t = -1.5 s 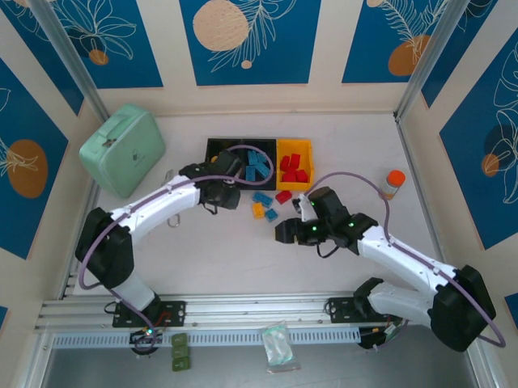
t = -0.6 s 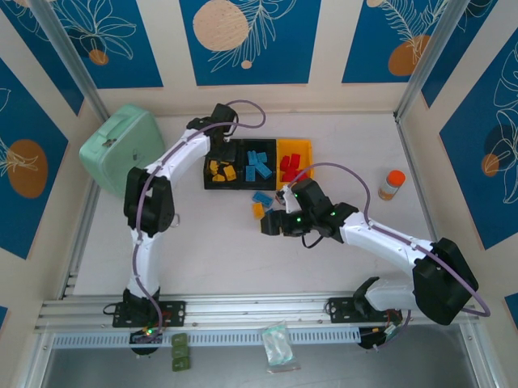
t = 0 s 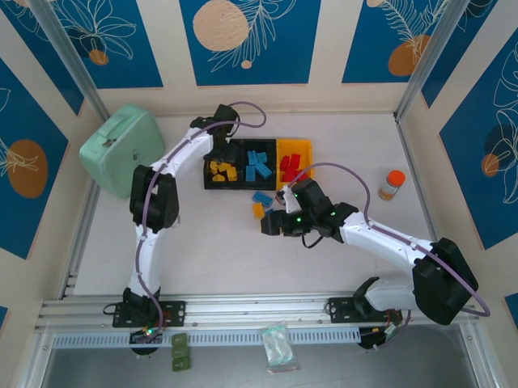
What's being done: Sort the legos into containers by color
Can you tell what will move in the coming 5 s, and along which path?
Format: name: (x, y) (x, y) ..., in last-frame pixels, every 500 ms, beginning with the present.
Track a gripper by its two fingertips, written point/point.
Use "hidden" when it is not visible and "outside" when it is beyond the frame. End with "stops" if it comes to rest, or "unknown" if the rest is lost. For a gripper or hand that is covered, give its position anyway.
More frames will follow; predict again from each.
small blue lego: (271, 215) hidden hidden hidden hidden hidden hidden hidden (266, 163) hidden (266, 163)
robot's left gripper: (214, 157)/(229, 160) (210, 165)/(226, 167) (202, 212)/(218, 210) (202, 221)/(217, 218) (202, 221)/(217, 219) (208, 215)/(223, 211) (214, 196)/(229, 192) (215, 195)/(230, 191) (215, 196)/(230, 192) (213, 206)/(227, 202) (210, 222)/(224, 218)
robot's right gripper: (262, 228)/(274, 228) (267, 223)/(281, 223) (266, 215)/(283, 215) (268, 218)/(285, 215) (268, 218)/(276, 215) (273, 204)/(281, 203) (269, 165)/(278, 166) (264, 151)/(274, 152) (262, 151)/(275, 151) (266, 165)/(281, 165) (272, 210)/(287, 209)

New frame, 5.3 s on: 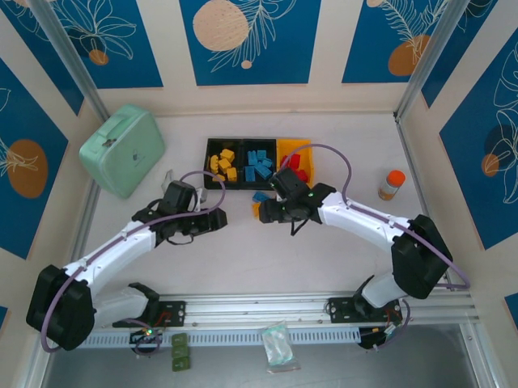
long yellow lego: (258, 210) (258, 210) hidden hidden hidden hidden (217, 158) (214, 161) stops
robot's left gripper: (212, 226)/(226, 221) (212, 226)/(226, 222) (212, 227)/(226, 223) (211, 226)/(225, 222) (199, 223)/(214, 217) (190, 221)/(205, 213) (190, 225)/(204, 217) (191, 226)/(205, 218) (195, 225)/(210, 217) (212, 226)/(228, 222) (210, 224)/(225, 220)
robot's right gripper: (266, 214)/(283, 213) (259, 220)/(277, 218) (253, 213)/(265, 211) (254, 216)/(262, 215) (239, 187)/(247, 186) (221, 170)/(229, 169) (218, 157)/(227, 158) (216, 150)/(228, 152) (232, 168)/(246, 168) (255, 198)/(274, 196) (255, 200)/(273, 195)

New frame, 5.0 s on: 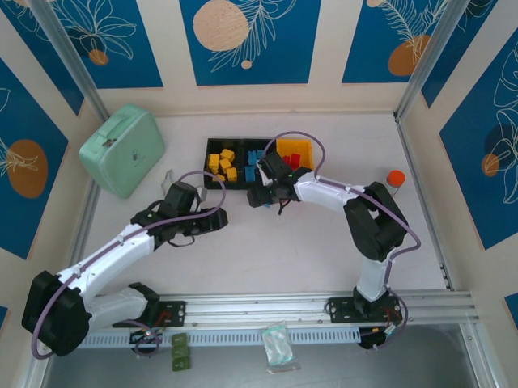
long blue lego: (262, 199) (262, 199) hidden hidden hidden (254, 152) (253, 155) stops
robot's right gripper: (255, 199)/(273, 194) (255, 200)/(272, 194) (251, 206)/(262, 201) (251, 205)/(258, 202) (256, 168)/(263, 166) (255, 151)/(263, 151) (255, 152)/(264, 153) (254, 153)/(267, 153) (271, 186)/(294, 187) (273, 205)/(296, 210) (276, 203)/(297, 211)

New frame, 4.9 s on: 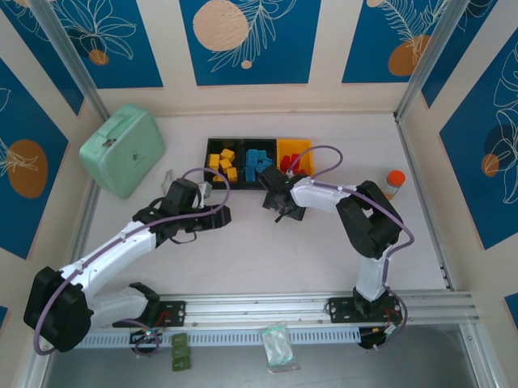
robot's right gripper: (276, 204)/(297, 211) (278, 203)/(298, 210) (283, 201)/(300, 209) (275, 191)/(295, 199) (281, 193)/(301, 200) (287, 194)/(301, 199) (299, 203)/(306, 206) (302, 196)/(309, 198) (293, 163)/(300, 165) (289, 152)/(296, 154) (287, 148)/(301, 152)

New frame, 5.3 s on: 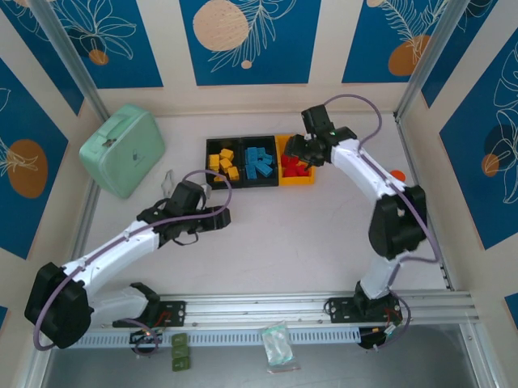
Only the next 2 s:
robot's left gripper: (209, 220)/(227, 217) (171, 199)/(199, 194) (135, 197)/(165, 192) (150, 192)/(179, 192) (150, 186)/(178, 186)
robot's right gripper: (292, 152)/(308, 157) (309, 180)/(337, 187) (338, 191)/(367, 196) (334, 185)/(361, 187) (334, 180)/(360, 182)

